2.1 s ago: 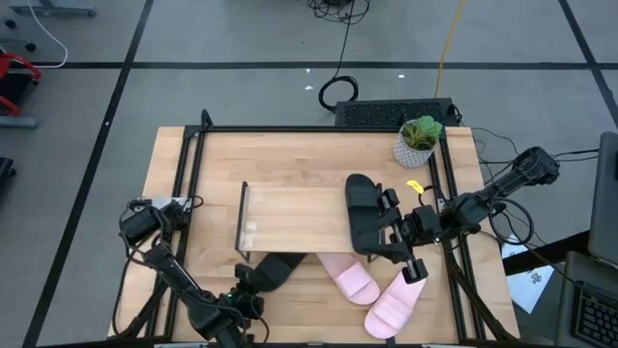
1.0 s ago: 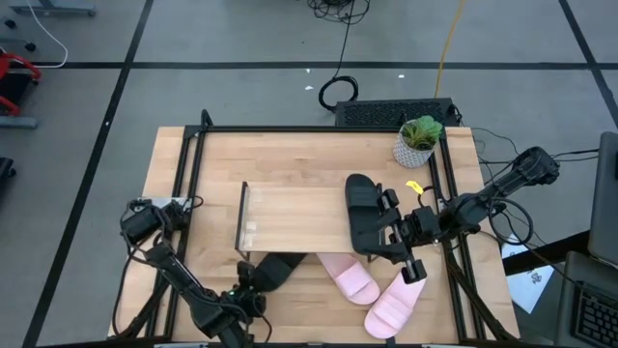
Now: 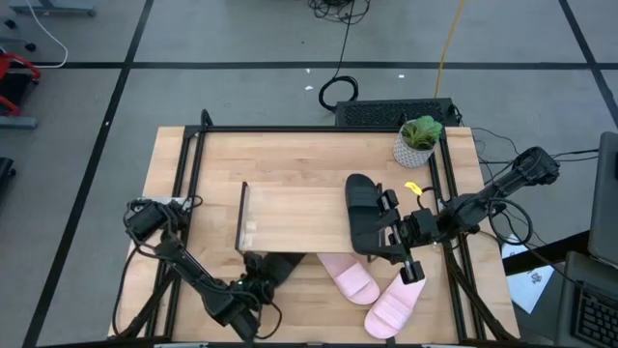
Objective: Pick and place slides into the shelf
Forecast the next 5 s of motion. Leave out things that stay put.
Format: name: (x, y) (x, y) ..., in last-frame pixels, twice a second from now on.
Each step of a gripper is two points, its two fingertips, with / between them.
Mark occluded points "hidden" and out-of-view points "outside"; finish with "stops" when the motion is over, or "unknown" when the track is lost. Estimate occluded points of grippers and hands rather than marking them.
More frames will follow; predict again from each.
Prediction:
black slide sandal: (282, 263) (281, 270) (281, 276) (271, 311) (269, 311) (278, 302) (286, 278) (292, 216) (291, 208) (290, 217) (298, 218)
pink slide sandal: (345, 272) (346, 276) (347, 279) (348, 298) stops
pink slide sandal: (396, 303) (398, 303) (400, 304) (409, 303) stops
robot's left gripper: (271, 263)/(271, 271) (275, 263)/(275, 264) (270, 287)/(270, 287) (260, 306)/(260, 306) (259, 306)/(259, 306) (261, 298)/(261, 298) (270, 277)/(270, 277) (274, 220)/(274, 220) (266, 219)/(266, 219) (261, 227)/(261, 227) (275, 230)/(275, 230)
robot's right gripper: (361, 249)/(357, 235) (360, 250)/(356, 236) (364, 243)/(360, 228) (372, 222)/(369, 208) (371, 219)/(368, 205) (365, 205)/(363, 191) (367, 209)/(362, 197) (369, 223)/(360, 213) (356, 193)/(347, 186) (354, 166)/(346, 156) (355, 147)/(349, 138)

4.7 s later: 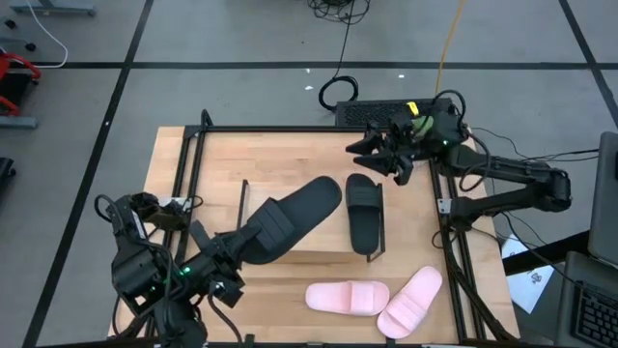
black slide sandal: (291, 220) (305, 219) (325, 223) (331, 217) (337, 210) (340, 208) (343, 207) (345, 204) (347, 201) (348, 199) (346, 192)
robot's left gripper: (262, 229)/(262, 229) (282, 225)/(282, 225) (305, 228)/(305, 228) (311, 218)/(311, 218) (317, 211)/(317, 211) (325, 210)/(325, 210) (322, 211)/(322, 211) (322, 206)/(322, 206) (325, 201)/(325, 201) stops
robot's right gripper: (353, 158)/(346, 149) (358, 155)/(350, 145) (354, 152)/(346, 142) (341, 162)/(331, 153) (346, 173)/(334, 165) (336, 174)/(324, 166) (334, 173)/(322, 166) (335, 177)/(322, 170) (336, 186)/(322, 179) (333, 192)/(322, 186) (323, 183)/(323, 183)

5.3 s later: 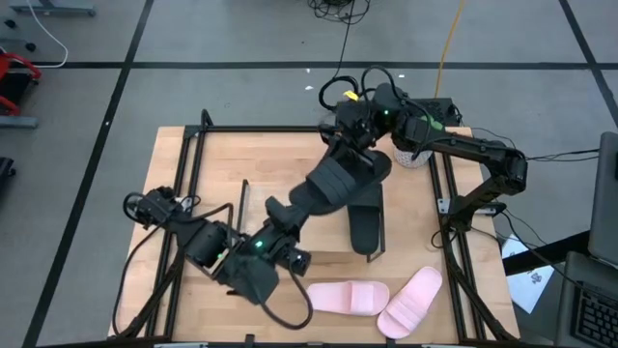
black slide sandal: (340, 183) (310, 141) (324, 148) (338, 156) (347, 163) (339, 165) (337, 152) (332, 157) (326, 160) (320, 154) (314, 147)
robot's left gripper: (314, 201)/(314, 203) (294, 193)/(296, 195) (280, 179)/(283, 181) (292, 178)/(294, 180) (290, 175)/(292, 177) (294, 178)/(296, 180) (289, 187)/(292, 188) (276, 177)/(278, 178) (278, 171)/(280, 172) (286, 174)/(288, 175) (296, 196)/(298, 197)
robot's right gripper: (319, 168)/(319, 168) (300, 118)/(300, 118) (328, 95)/(328, 95) (362, 104)/(362, 104) (362, 137)/(362, 137) (348, 139)/(348, 139) (348, 126)/(348, 126) (338, 131)/(338, 131) (331, 136)/(331, 136) (326, 131)/(326, 131) (317, 121)/(317, 121)

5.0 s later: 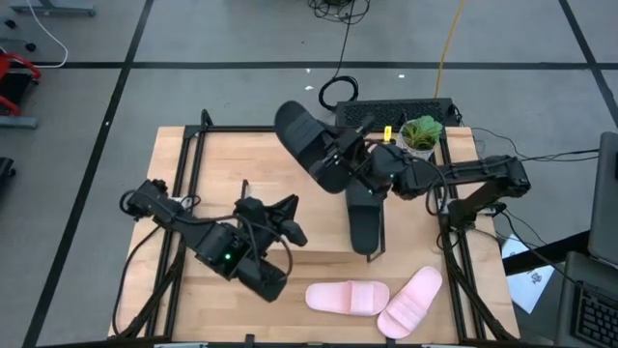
black slide sandal: (314, 147) (309, 149) (308, 151) (308, 152) (307, 154) (306, 156) stops
robot's left gripper: (296, 196)/(298, 197) (300, 196)/(302, 196) (312, 198)/(315, 198) (316, 193)/(325, 190) (320, 191)/(327, 188) (323, 188)/(329, 186) (324, 186)/(329, 184) stops
robot's right gripper: (317, 121)/(317, 121) (311, 124)/(311, 124) (311, 124)/(311, 124) (310, 125)/(310, 125) (308, 127)/(308, 127) (307, 129)/(307, 129) (305, 133)/(305, 133) (303, 138)/(303, 138) stops

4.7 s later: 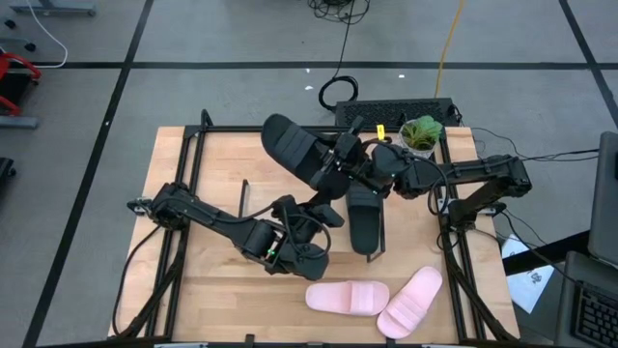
black slide sandal: (305, 158) (303, 160) (301, 160) (297, 159) (293, 156) (290, 153) (287, 149) (303, 170) (320, 191) (332, 208) (330, 211)
robot's left gripper: (328, 184)/(329, 184) (328, 185)/(329, 185) (326, 186)/(327, 186) (319, 188)/(320, 188) (312, 186)/(313, 186) (309, 184)/(310, 184) (305, 182)/(306, 182) (314, 212)/(315, 212) (324, 233)/(325, 233) (324, 241)/(326, 241) (321, 237)/(322, 237)
robot's right gripper: (303, 139)/(303, 138) (298, 146)/(301, 142) (297, 153)/(304, 141) (297, 155)/(303, 143) (302, 153)/(309, 141) (304, 157)/(310, 144) (318, 150)/(324, 138) (346, 152)/(351, 140) (373, 141)/(379, 130) (388, 133)/(396, 122) (398, 131)/(405, 121)

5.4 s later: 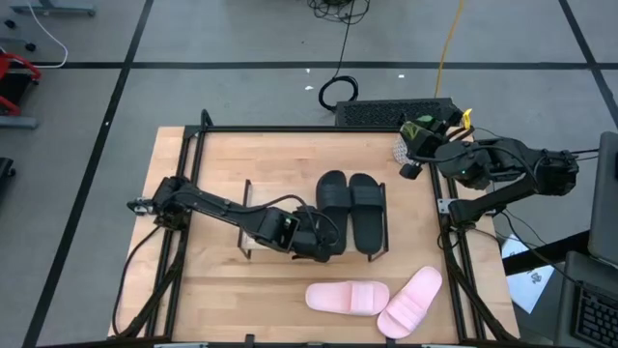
robot's left gripper: (327, 240)/(328, 240) (331, 236)/(332, 236) (331, 237)/(332, 237) (328, 236)/(334, 237) (328, 236)/(334, 237) (328, 236)/(334, 237) (324, 236)/(340, 239) (331, 236)/(348, 240) (330, 239)/(346, 244) (327, 240)/(344, 245) (316, 248)/(333, 252)
robot's right gripper: (400, 131)/(407, 120) (400, 131)/(407, 120) (399, 131)/(407, 120) (395, 137)/(401, 126) (394, 137)/(400, 126) (390, 141)/(396, 129) (383, 145)/(389, 134) (379, 145)/(385, 133) (378, 145)/(383, 133) (378, 145)/(383, 133) (372, 162)/(375, 150)

